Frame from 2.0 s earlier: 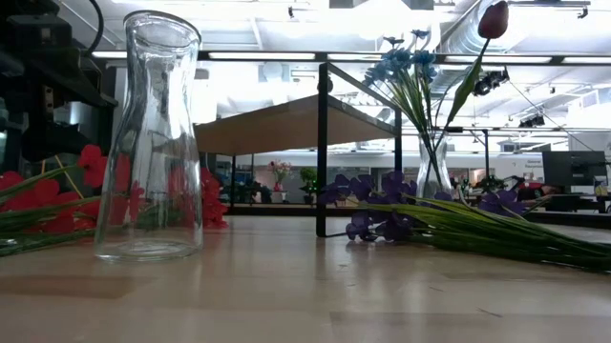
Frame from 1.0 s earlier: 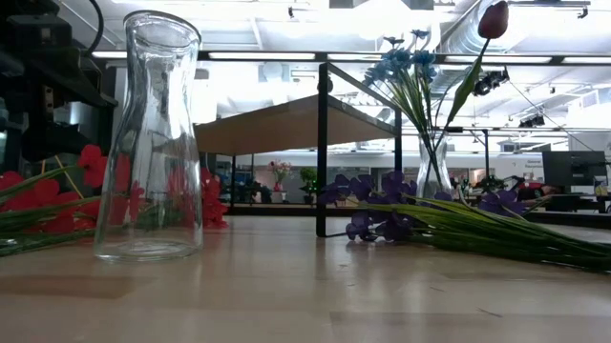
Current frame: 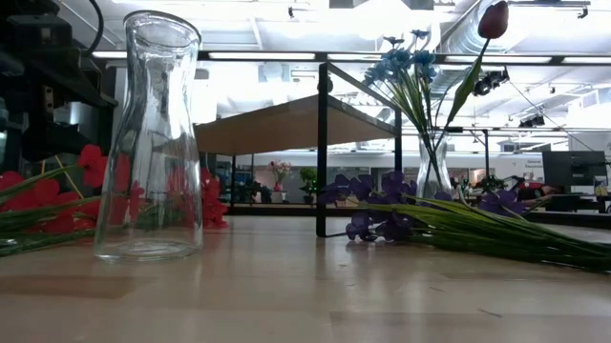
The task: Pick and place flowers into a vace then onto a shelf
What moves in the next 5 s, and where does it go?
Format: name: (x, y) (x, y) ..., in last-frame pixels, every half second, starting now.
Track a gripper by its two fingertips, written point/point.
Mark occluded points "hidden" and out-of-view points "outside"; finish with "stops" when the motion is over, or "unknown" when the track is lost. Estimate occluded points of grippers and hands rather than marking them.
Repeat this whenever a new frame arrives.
robot's left gripper: (100, 145)/(104, 91) (100, 145)/(104, 91) (100, 145)/(104, 91) (99, 145)/(105, 91) (99, 145)/(105, 91) (103, 146)/(110, 94) (106, 146)/(114, 96) (114, 147)/(126, 102) (114, 147)/(126, 102) (117, 147)/(130, 104) (118, 147)/(132, 105)

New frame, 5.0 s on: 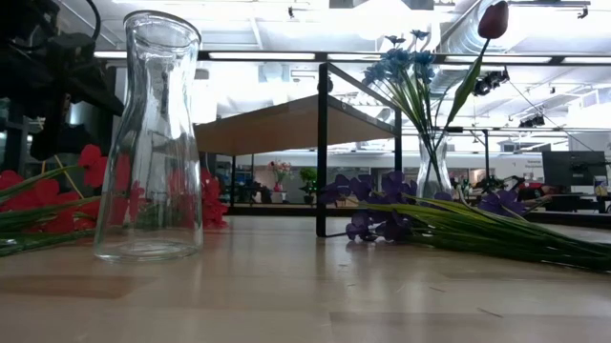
robot's left gripper: (118, 147)/(132, 105) (118, 146)/(132, 104) (118, 145)/(132, 103) (115, 146)/(128, 101) (110, 145)/(119, 96) stops

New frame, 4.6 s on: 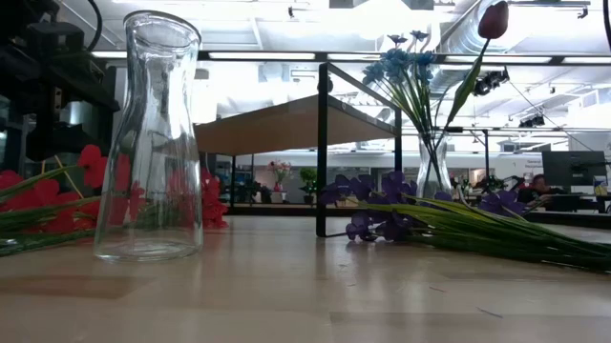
robot's left gripper: (110, 145)/(119, 97) (107, 145)/(114, 94) (106, 145)/(114, 94) (106, 145)/(114, 94) (105, 147)/(113, 96) (102, 150)/(111, 100) stops
robot's right gripper: outside outside outside outside outside outside outside outside outside (587, 114)/(609, 157) (580, 148)/(606, 182)

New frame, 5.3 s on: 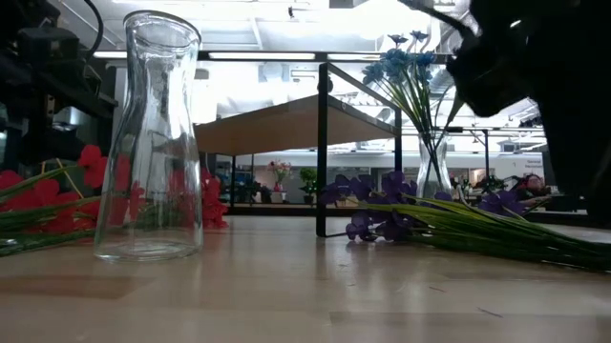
purple flower bouquet: (468, 221) (468, 221) (469, 214) (475, 179) (482, 144) (487, 116) hidden hidden hidden hidden hidden
robot's right gripper: (572, 178)/(602, 211) (550, 250)/(583, 266) (580, 263)/(600, 271) outside outside outside outside outside outside outside outside

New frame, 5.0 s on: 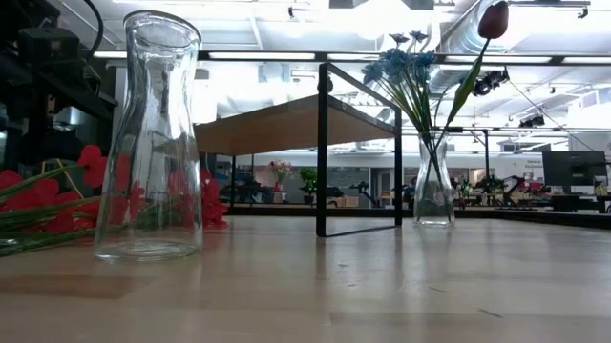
purple flower bouquet: hidden (483, 4) (497, 2) (497, 11) (496, 14) (500, 17) (513, 19) (523, 19) (529, 18) (535, 17) (513, 15)
robot's right gripper: outside outside outside outside outside outside (509, 12)/(509, 12) (520, 22)/(520, 23) (528, 42)/(528, 42) (522, 46)/(522, 46) (512, 24)/(512, 25)

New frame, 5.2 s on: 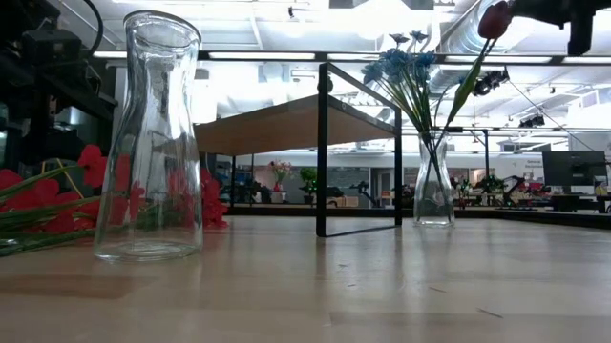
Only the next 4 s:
purple flower bouquet: (504, 14) (487, 16) (475, 18) (478, 16) (493, 13) (493, 19) (478, 34) (463, 48) (449, 63)
robot's right gripper: (509, 11)/(509, 12) outside outside outside (487, 27)/(487, 28) (481, 48)/(481, 49) (469, 50)/(469, 50) (443, 69)/(443, 70) (441, 71)/(441, 72)

